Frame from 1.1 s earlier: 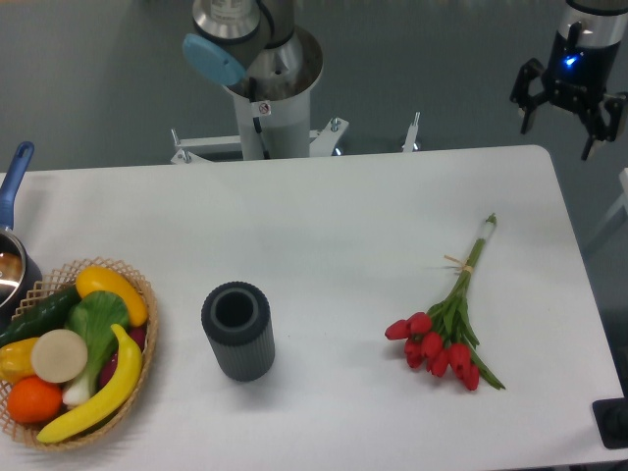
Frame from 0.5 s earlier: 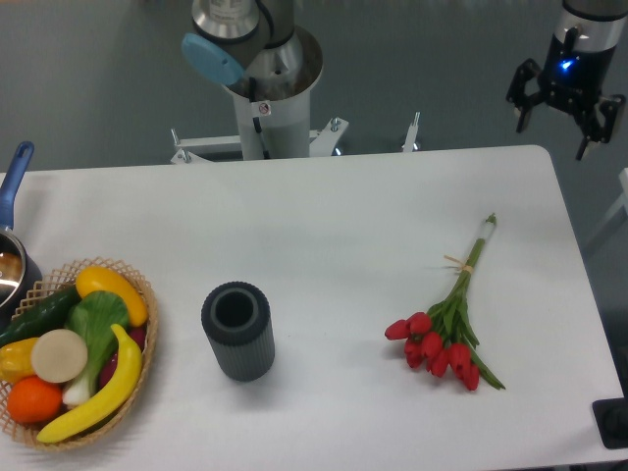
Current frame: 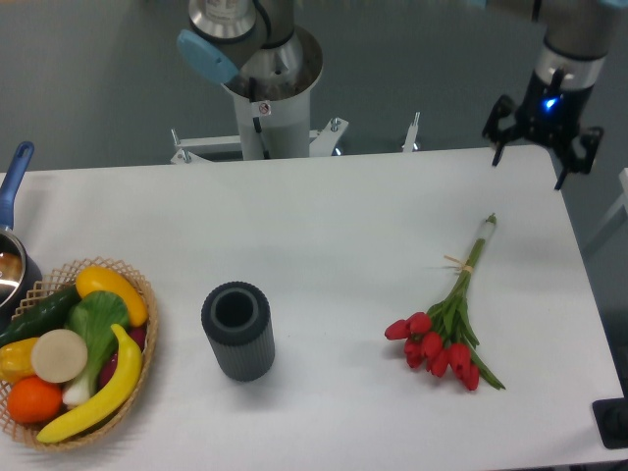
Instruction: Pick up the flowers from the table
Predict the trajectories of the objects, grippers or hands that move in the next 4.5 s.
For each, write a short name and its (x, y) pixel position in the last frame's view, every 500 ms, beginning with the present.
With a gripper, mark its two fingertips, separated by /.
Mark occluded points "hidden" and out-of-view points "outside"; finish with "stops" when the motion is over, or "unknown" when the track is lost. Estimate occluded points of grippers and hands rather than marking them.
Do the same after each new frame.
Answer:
red tulip bouquet: (451, 316) (451, 316) (451, 316) (451, 316) (451, 316) (451, 316) (450, 315) (449, 312) (458, 306) (489, 289)
gripper: (558, 181)/(500, 160) (513, 251)/(458, 231) (496, 287)/(445, 265) (489, 301)/(440, 279) (482, 307)/(436, 283) (475, 313)/(430, 288) (467, 311)/(438, 295) (461, 306)/(443, 296) (461, 302)/(448, 295) (501, 286)/(485, 280)

